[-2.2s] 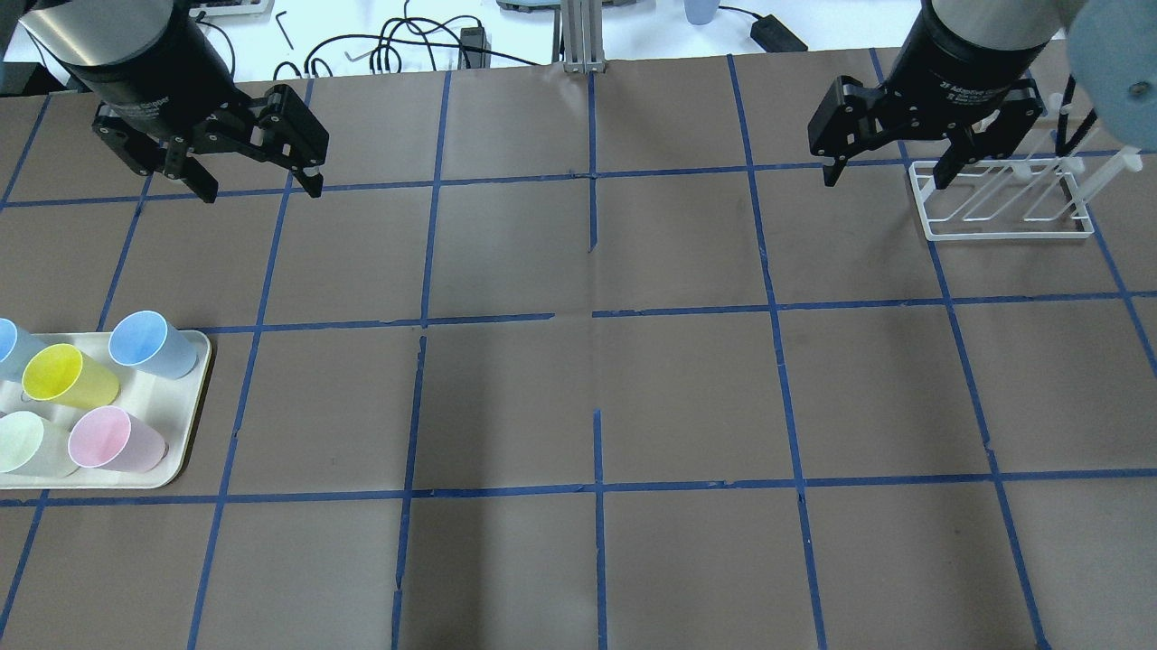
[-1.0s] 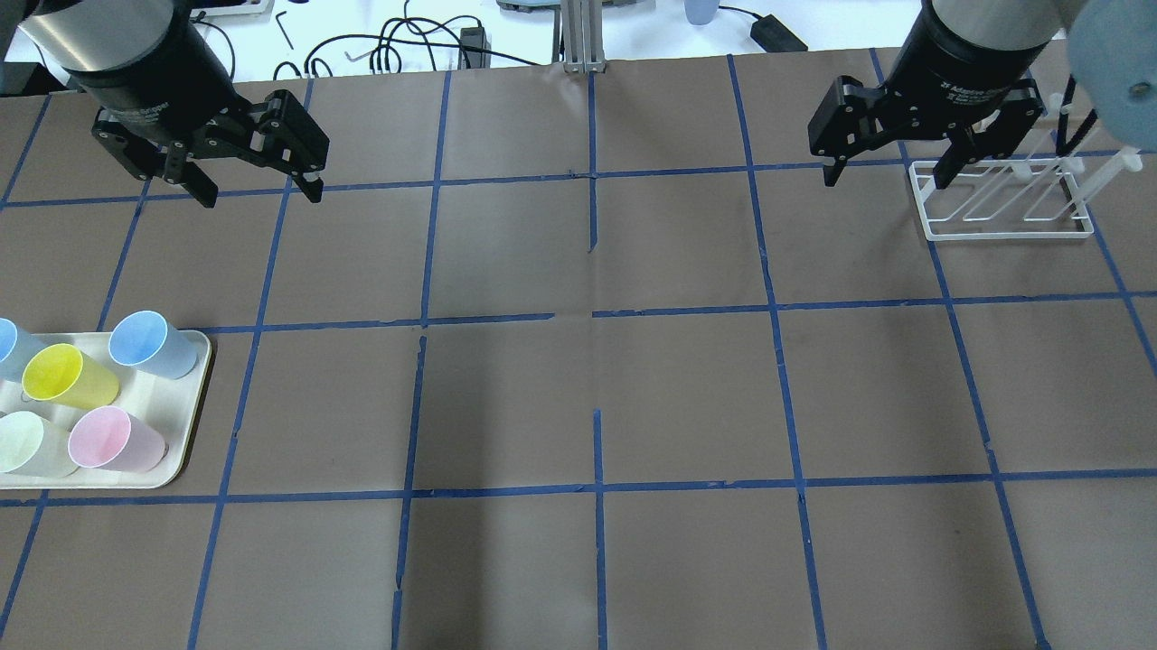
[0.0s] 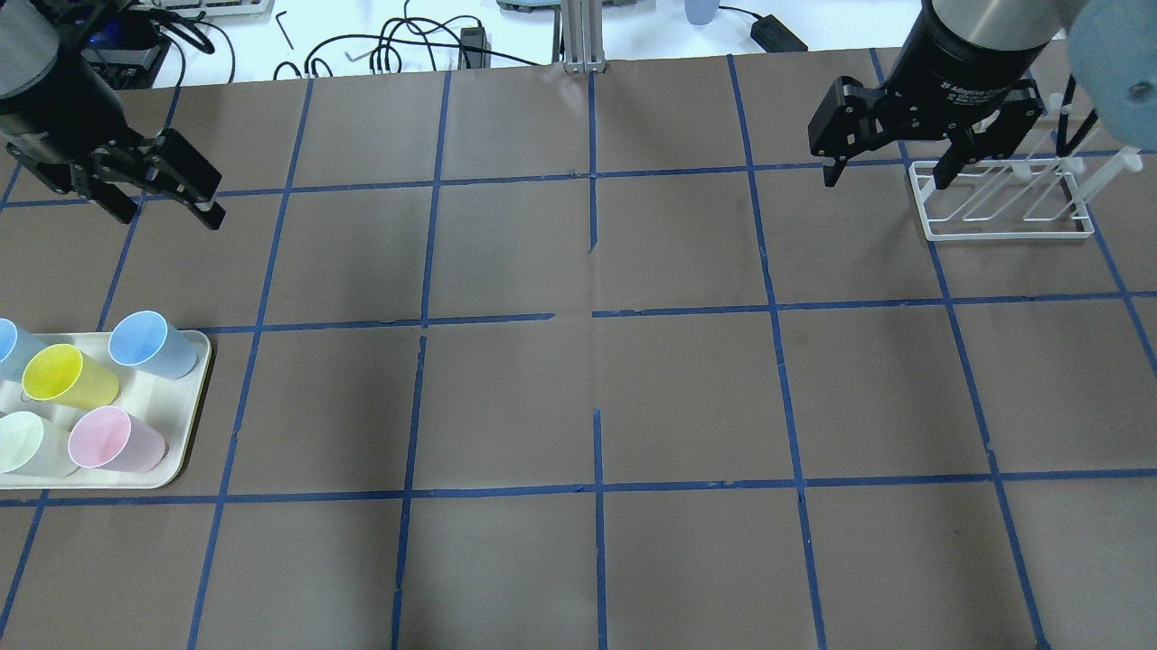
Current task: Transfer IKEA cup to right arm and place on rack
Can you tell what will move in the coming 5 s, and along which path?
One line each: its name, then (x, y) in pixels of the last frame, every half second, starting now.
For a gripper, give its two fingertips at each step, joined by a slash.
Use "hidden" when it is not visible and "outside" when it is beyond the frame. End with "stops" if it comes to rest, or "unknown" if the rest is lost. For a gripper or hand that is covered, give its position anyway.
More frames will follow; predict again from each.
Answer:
yellow plastic cup: (70, 376) (70, 376) (70, 376) (70, 376) (70, 376) (70, 376) (69, 373) (66, 367) (63, 340) (96, 286) (186, 223)
robot's left gripper: (126, 210)/(210, 216) (31, 239)/(93, 256) outside/(27, 293) (6, 292)/(40, 323) (16, 314)/(47, 347) (23, 326)/(51, 358) (32, 333)/(50, 357) (42, 343)/(44, 345) (33, 323)/(34, 324) (32, 262)/(33, 263) (154, 213)/(155, 213)

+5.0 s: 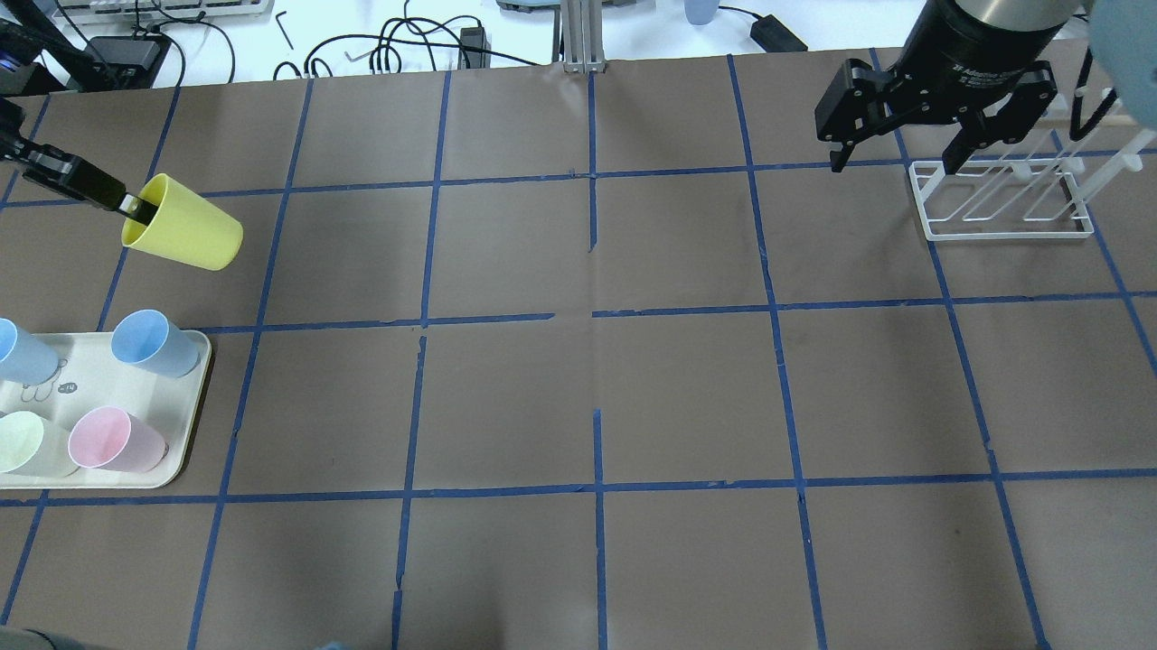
yellow plastic cup: (183, 224) (349, 175) (500, 129) (583, 103) (625, 81) (649, 70) (662, 85) (675, 101) (688, 117) stops
robot's left gripper: (151, 213)/(152, 213) (317, 192)/(318, 191) (482, 146)/(482, 144) (582, 126)/(582, 124) (612, 107)/(612, 106) (639, 105)/(639, 104) (648, 119)/(648, 117) (666, 144)/(666, 142) stops
robot's right gripper: (839, 161)/(942, 165) (839, 153)/(942, 158) (830, 148)/(925, 173) (862, 121)/(932, 194) (868, 119)/(918, 228) (852, 93)/(890, 224) (858, 46)/(880, 168) (809, 38)/(828, 156) (779, 42)/(801, 162) (753, 52)/(778, 171) (727, 61)/(755, 179)

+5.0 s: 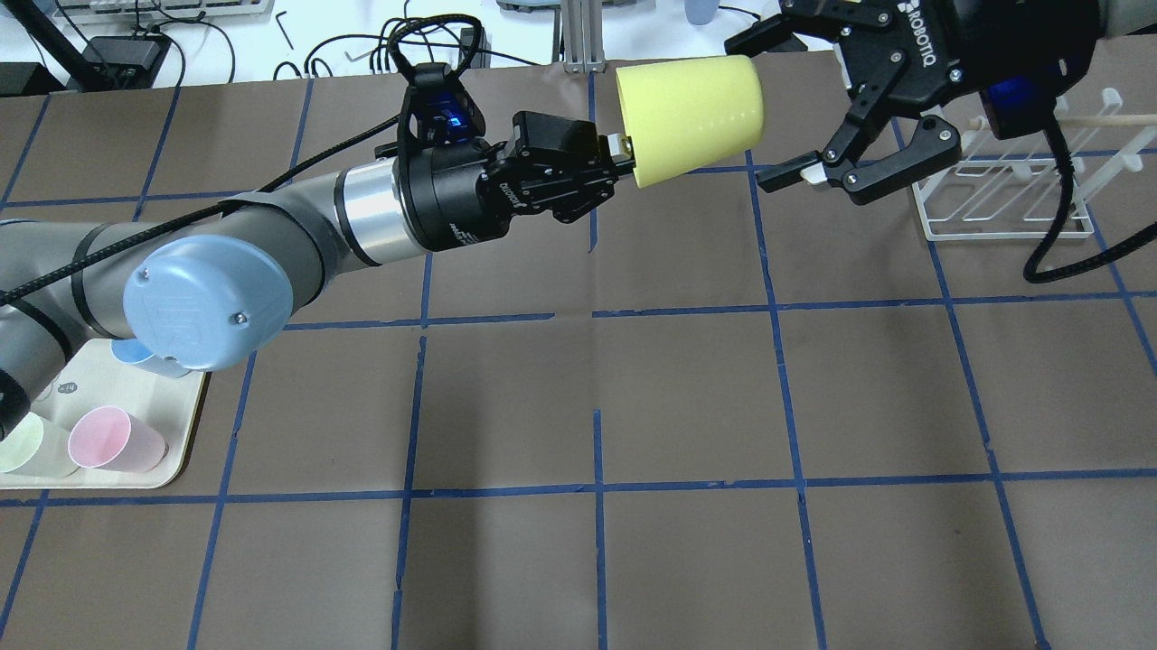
yellow plastic cup: (689, 117) (689, 118) (692, 122) (694, 123) (694, 120) (695, 115) (699, 107) (731, 109) (811, 138) (891, 167) (949, 188)
robot's left gripper: (670, 149)/(670, 147) (671, 149)/(671, 148) (672, 150)/(672, 149) (673, 151)/(673, 150) (673, 159)/(672, 144) (672, 158)/(670, 138) (665, 163)/(663, 140) (625, 171)/(620, 126) (534, 188)/(535, 144) (443, 229)/(481, 205) (346, 239)/(411, 243)
robot's right gripper: (727, 60)/(755, 179) (719, 62)/(747, 180) (717, 65)/(743, 175) (713, 75)/(733, 164) (714, 73)/(730, 154) (715, 69)/(731, 149) (719, 59)/(735, 141) (734, 45)/(750, 128) (790, 52)/(819, 130) (877, 117)/(937, 165) (963, 182)/(1041, 193)

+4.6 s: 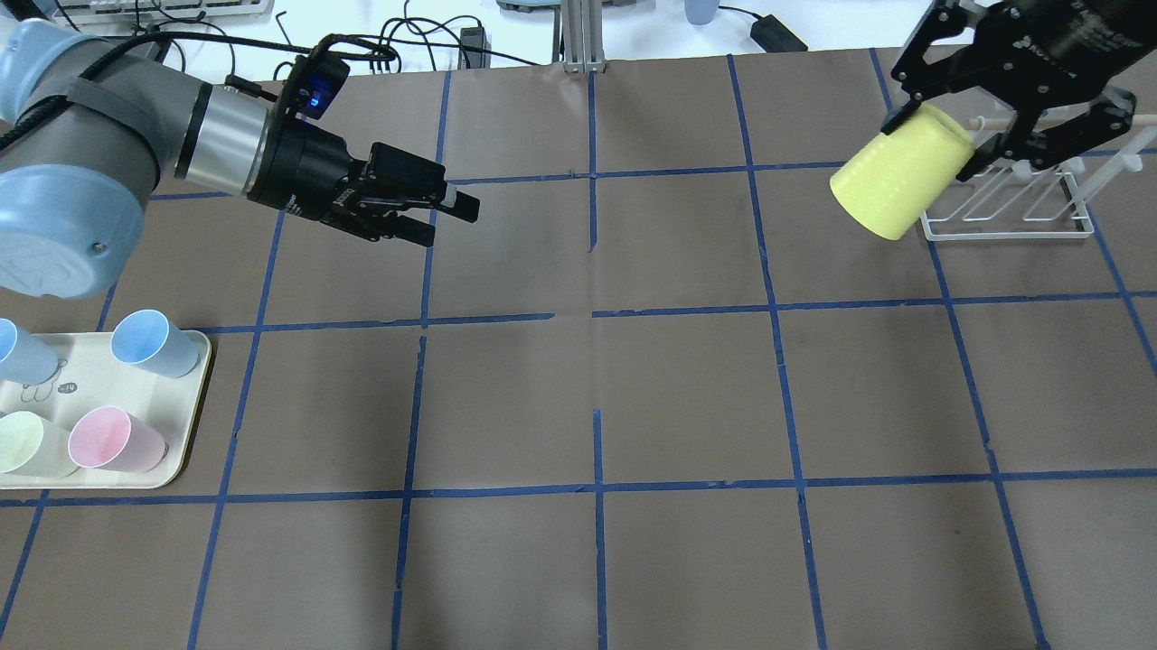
yellow plastic cup: (902, 172) (957, 191) (1007, 207) (986, 178) (1011, 164) (1027, 153) (1021, 162) (1015, 171) (1009, 177) stops
robot's left gripper: (431, 233)/(474, 212) (330, 232)/(398, 240) (239, 182)/(329, 195) (231, 185)/(326, 188) (219, 195)/(315, 191) (230, 200)/(324, 192) (241, 202)/(334, 193) (234, 193)/(328, 185) (233, 174)/(327, 166) stops
robot's right gripper: (891, 127)/(955, 169) (973, 188)/(1051, 195) (981, 185)/(1054, 181) (961, 151)/(1024, 147) (999, 144)/(1058, 137) (1014, 124)/(1072, 116) (1009, 134)/(1065, 127) (1002, 149)/(1055, 143) (999, 145)/(1073, 137) (1023, 134)/(1109, 125) (999, 161)/(1092, 153)

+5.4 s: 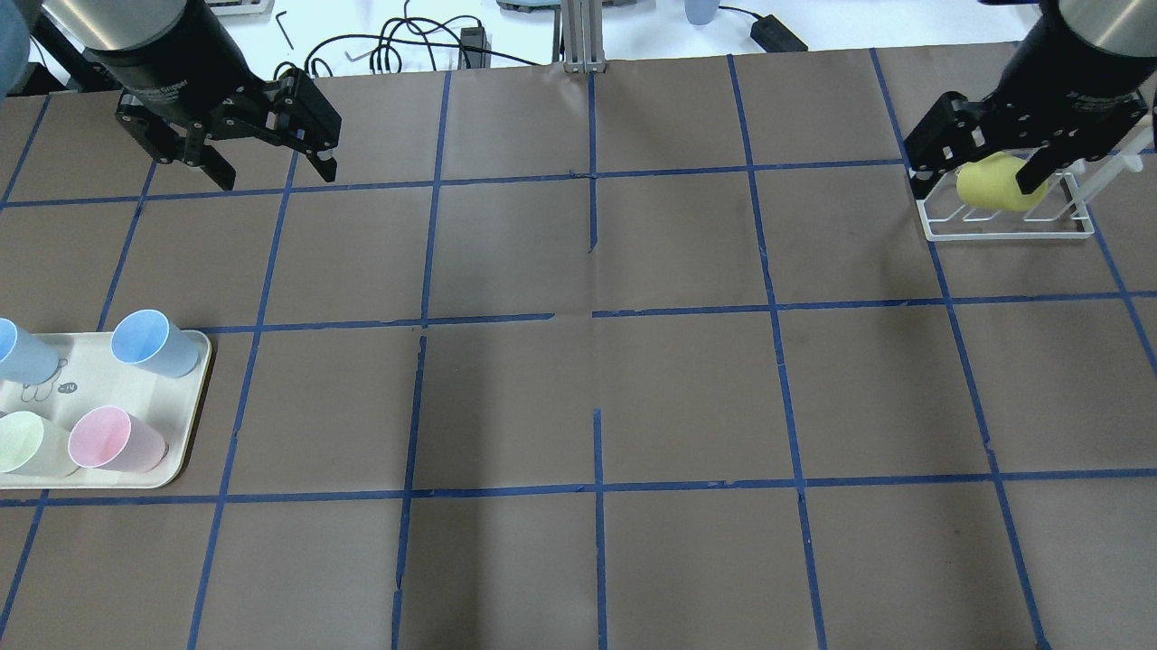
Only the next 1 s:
robot's right gripper: (920, 188)/(1018, 184) (801, 222)/(902, 215) (795, 199)/(900, 192)

